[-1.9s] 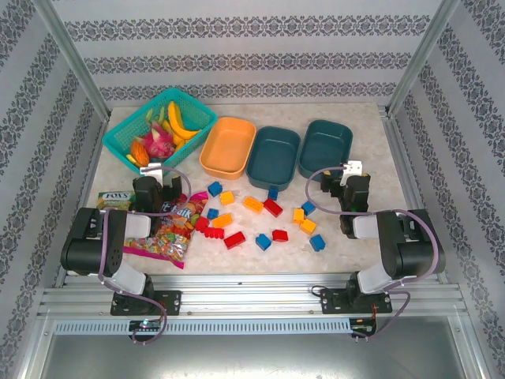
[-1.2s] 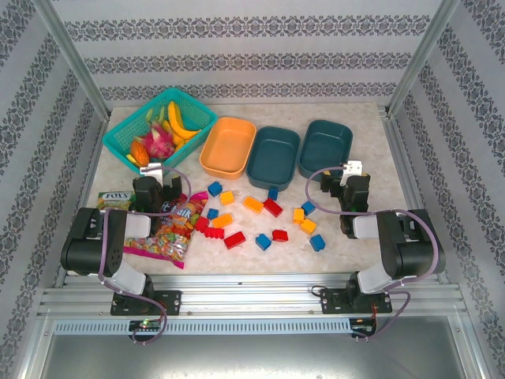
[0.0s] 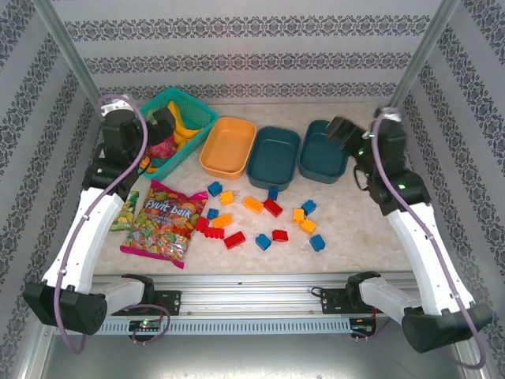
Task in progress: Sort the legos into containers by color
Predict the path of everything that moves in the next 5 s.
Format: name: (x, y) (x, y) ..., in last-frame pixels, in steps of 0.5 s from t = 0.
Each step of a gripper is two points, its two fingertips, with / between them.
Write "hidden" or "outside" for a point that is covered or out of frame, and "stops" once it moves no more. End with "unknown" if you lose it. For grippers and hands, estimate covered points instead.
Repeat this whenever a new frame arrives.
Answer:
small blue lego brick: (317, 242) (317, 242) (317, 242) (319, 242) (317, 238) (317, 227) (321, 202) (325, 176) (327, 159) stops
robot's left gripper: (137, 127)/(166, 114) (210, 195)/(236, 196) (214, 210)/(239, 214) (214, 210)/(239, 213) (224, 212)/(247, 216) (228, 202)/(252, 204) (234, 170)/(261, 165) (229, 170)/(255, 162) (203, 198)/(227, 184) (194, 238)/(208, 219) (199, 233)/(210, 217)
robot's right gripper: (337, 122)/(362, 137) (317, 223)/(341, 233) (306, 244)/(332, 246) (313, 243)/(329, 244) (314, 241)/(323, 242) (308, 208)/(317, 210) (321, 155)/(329, 159) (320, 152)/(334, 158) (290, 140)/(309, 145) (255, 219)/(274, 211) (254, 219)/(272, 210)

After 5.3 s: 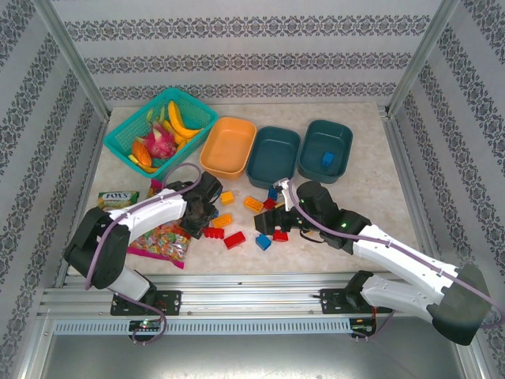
small yellow lego brick: (308, 226) (308, 226) (308, 226) (308, 226) (308, 226) (308, 226) (308, 226) (308, 226) (314, 224) hidden (273, 161)
robot's left gripper: (199, 232)/(207, 218) (199, 230)/(205, 220) (201, 201)/(208, 191) (218, 152)/(227, 146) (220, 160)/(233, 152) (215, 146)/(235, 135) (220, 188)/(243, 184) (220, 206)/(243, 203) (224, 206)/(246, 203) (232, 176)/(255, 169) (216, 163)/(237, 152)
robot's right gripper: (254, 219)/(271, 211) (254, 219)/(271, 212) (258, 206)/(278, 200) (266, 163)/(290, 165) (284, 164)/(308, 173) (301, 202)/(324, 212) (302, 226)/(323, 234) (301, 226)/(318, 232) (307, 224)/(317, 228) (283, 183)/(295, 185) (269, 161)/(279, 163)

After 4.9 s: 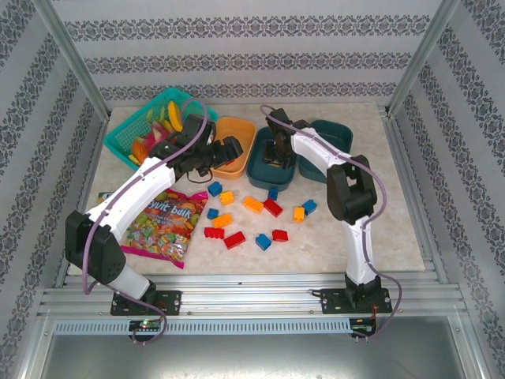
long red lego brick: (214, 233) (214, 233) (214, 233) (214, 233) (214, 233) (215, 233) (211, 210) (216, 162) (217, 160) (219, 167) (219, 167)
robot's left gripper: (217, 164)/(238, 152) (213, 172)/(234, 160) (199, 193)/(218, 180) (198, 240)/(207, 225) (205, 240)/(209, 225) (208, 237)/(210, 230) (204, 212)/(206, 205) (208, 158)/(213, 153) (212, 159)/(217, 155) (210, 164)/(219, 158) (216, 150)/(237, 140)
robot's right gripper: (269, 162)/(279, 164) (263, 159)/(279, 163) (260, 149)/(278, 151) (252, 218)/(269, 211) (255, 219)/(270, 211) (256, 219)/(272, 212) (257, 207)/(273, 201) (257, 168)/(275, 167) (266, 160)/(284, 164) (286, 172)/(305, 179) (306, 191)/(323, 203)

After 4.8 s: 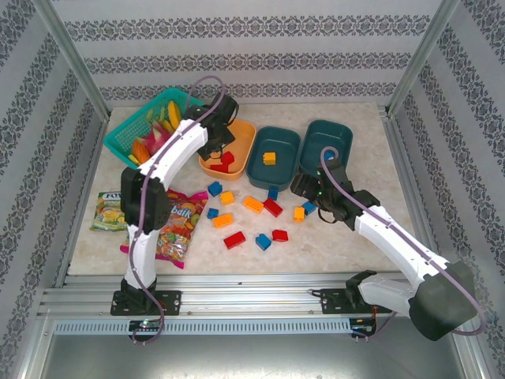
small blue lego brick: (309, 207) (309, 207) (307, 206) hidden (315, 159) (311, 164) stops
robot's left gripper: (208, 153)/(224, 143) (237, 178)/(261, 177) (243, 185)/(267, 187) (244, 184)/(268, 184) (253, 156)/(275, 150) (253, 157)/(276, 150) (232, 164)/(256, 157) (214, 217)/(238, 212) (222, 231)/(242, 238) (227, 234)/(244, 244) (231, 240)/(240, 246)
robot's right gripper: (297, 184)/(316, 194) (309, 200)/(323, 214) (303, 199)/(315, 211) (311, 193)/(317, 198) (313, 153)/(320, 157) (307, 160)/(317, 165) (307, 137)/(322, 143) (259, 220)/(280, 211) (272, 233)/(291, 221) (277, 232)/(297, 222) (278, 230)/(298, 221)

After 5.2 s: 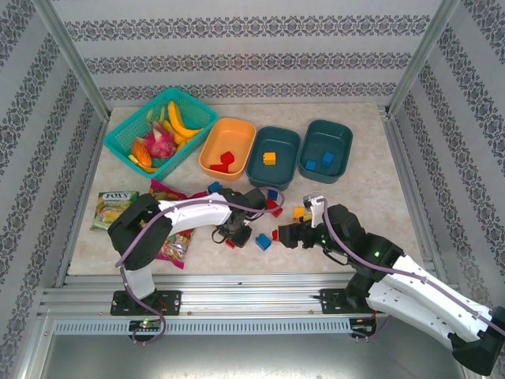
long red lego brick: (234, 239) hidden hidden (218, 151) (214, 157) (214, 157) hidden hidden hidden hidden (214, 157)
small yellow lego brick: (298, 214) (298, 214) (298, 214) (298, 214) (298, 214) (299, 214) (300, 213) (301, 212) (271, 164) (268, 174) (268, 174)
robot's left gripper: (231, 237)/(239, 242) (226, 164)/(236, 165) (216, 153)/(225, 153) (212, 150)/(221, 150) (206, 153)/(222, 155) (215, 139)/(236, 137) (239, 198)/(261, 197) (241, 200)/(263, 197) (229, 157)/(249, 146) (222, 166)/(242, 155) (212, 183)/(232, 172)
robot's right gripper: (279, 227)/(299, 220) (278, 181)/(301, 180) (264, 159)/(286, 162) (264, 156)/(285, 161) (263, 154)/(284, 160) (282, 176)/(303, 181) (291, 211)/(310, 215) (296, 212)/(304, 213) (268, 163)/(276, 164) (262, 171)/(276, 174) (272, 158)/(288, 161)

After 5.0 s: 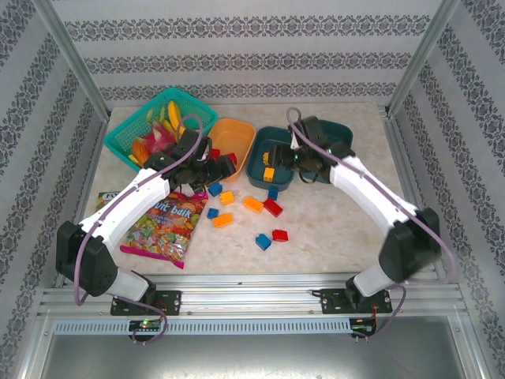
small blue lego brick: (263, 242) (263, 242) (263, 242) (263, 242) (263, 242) (263, 242) (264, 242) hidden (327, 165) (326, 169) (326, 169)
robot's left gripper: (212, 183)/(232, 172) (208, 197)/(228, 186) (210, 202)/(229, 191) (210, 207)/(229, 197) (194, 226)/(213, 214) (183, 233)/(201, 219) (183, 233)/(201, 219) (213, 201)/(230, 189) (250, 177)/(268, 168) (253, 175)/(271, 166) (257, 199)/(274, 190)
robot's right gripper: (272, 159)/(288, 161) (282, 196)/(298, 196) (279, 200)/(296, 200) (270, 215)/(286, 211) (256, 241)/(270, 234) (258, 243)/(270, 235) (259, 243)/(266, 238) (292, 175)/(301, 174) (322, 163)/(330, 165) (318, 163)/(333, 166) (303, 168)/(321, 171)

